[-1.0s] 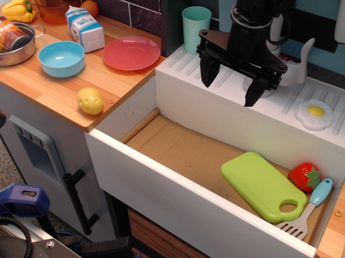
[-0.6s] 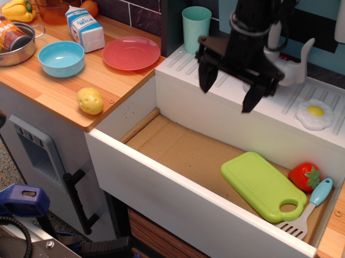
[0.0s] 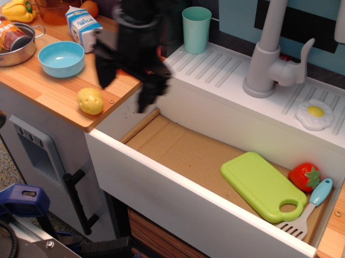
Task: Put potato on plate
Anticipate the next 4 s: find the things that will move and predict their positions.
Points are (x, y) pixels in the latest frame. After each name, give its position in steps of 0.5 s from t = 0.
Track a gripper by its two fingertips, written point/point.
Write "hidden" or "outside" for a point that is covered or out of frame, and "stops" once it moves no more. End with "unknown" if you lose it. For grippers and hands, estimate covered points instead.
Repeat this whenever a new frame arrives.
yellow toy potato: (90, 101) (90, 101) (90, 101) (90, 99) (89, 96) (101, 81) (122, 54) (130, 42) (131, 39)
black robot gripper: (103, 88)/(141, 112) (67, 90)/(101, 111) (65, 87)/(94, 105) (69, 93)/(98, 111) (73, 98)/(99, 113) (85, 79)/(108, 98) (108, 48)/(126, 72) (119, 39)/(133, 61) (121, 38)/(133, 61)

